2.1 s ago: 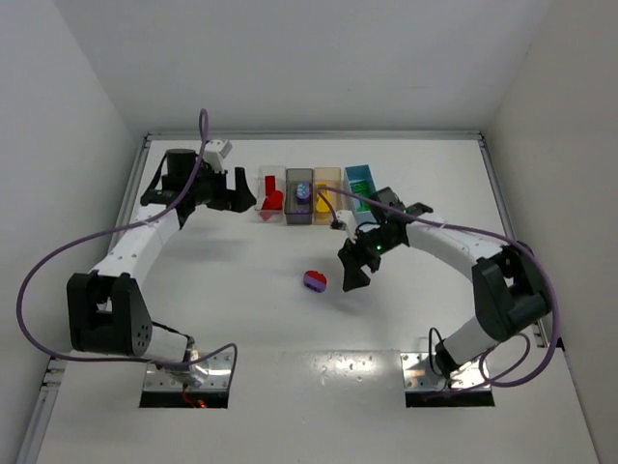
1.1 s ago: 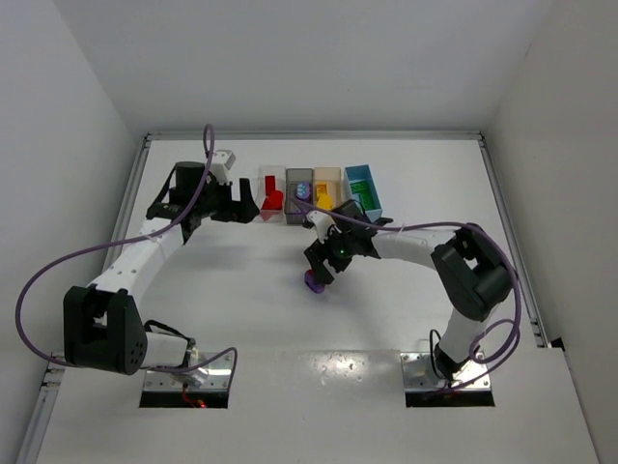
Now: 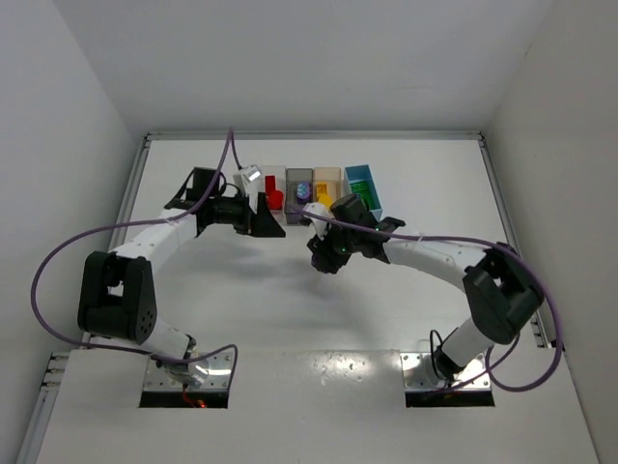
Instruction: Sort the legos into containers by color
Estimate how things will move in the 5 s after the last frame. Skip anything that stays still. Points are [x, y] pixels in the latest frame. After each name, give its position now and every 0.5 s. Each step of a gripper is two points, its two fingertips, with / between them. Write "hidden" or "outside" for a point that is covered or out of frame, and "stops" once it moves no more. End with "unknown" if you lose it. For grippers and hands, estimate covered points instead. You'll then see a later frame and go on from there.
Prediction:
robot's left gripper: [271, 230]/[285, 234] [293, 236]/[301, 238] [294, 236]/[300, 238] [291, 235]/[297, 236] stops
robot's right gripper: [318, 267]/[325, 255] [306, 246]/[313, 233] [298, 233]/[305, 220] [302, 242]/[310, 229] [302, 243]/[309, 229] [300, 241]/[307, 227] [300, 241]/[306, 228] [296, 243]/[303, 229] [296, 240]/[303, 227] [297, 239]/[304, 225] [311, 230]/[328, 207]

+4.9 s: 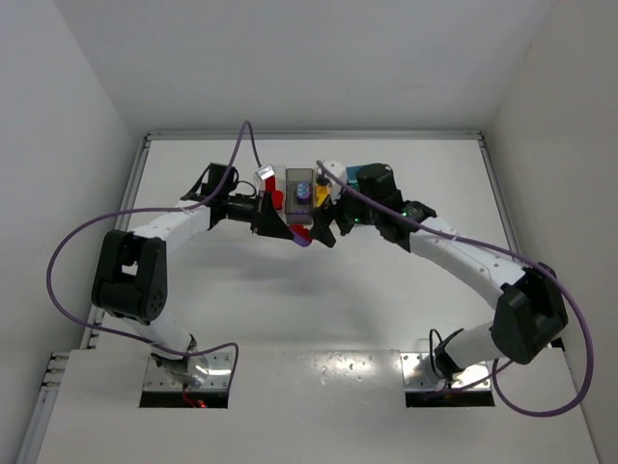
red rounded lego brick: [301, 232] [305, 240] [310, 238] [311, 236] [325, 211] [350, 182] [355, 178] [350, 171] [310, 181] [285, 185] [274, 185]
purple rounded lego brick: [299, 239] [303, 246] [307, 245] [308, 242] [305, 252] [303, 219] [302, 192] [301, 198] stops
robot's left gripper: [292, 234]/[294, 236] [301, 244]/[300, 247] [303, 240]/[302, 243] [304, 235]/[302, 239] [299, 246]/[299, 250] [295, 189]/[301, 194] [292, 184]/[300, 187] [290, 187]/[307, 190] [227, 143]/[250, 140] [198, 174]/[220, 167] [198, 172]/[221, 166]
robot's right gripper: [309, 232]/[326, 208] [321, 230]/[324, 227] [312, 235]/[309, 234] [308, 237]/[307, 236] [319, 215]/[319, 215] [346, 185]/[349, 184] [354, 181]/[359, 178] [350, 172]/[357, 170] [302, 181]/[309, 178] [279, 187]/[286, 187] [267, 177]/[273, 177]

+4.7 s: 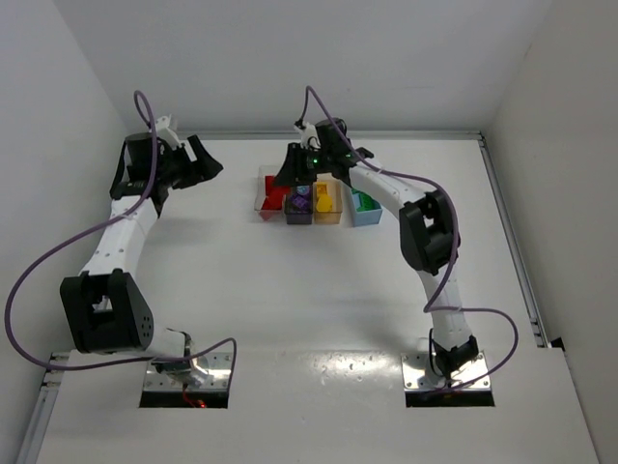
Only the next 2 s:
robot's left gripper: [197, 172]/[220, 166] [198, 172]/[221, 166] [197, 173]/[222, 166] [199, 178]/[228, 172] [191, 197]/[222, 192]
robot's right gripper: [275, 183]/[281, 184] [262, 177]/[269, 177] [259, 179]/[275, 178] [317, 152]/[340, 145] [401, 218]/[428, 213]

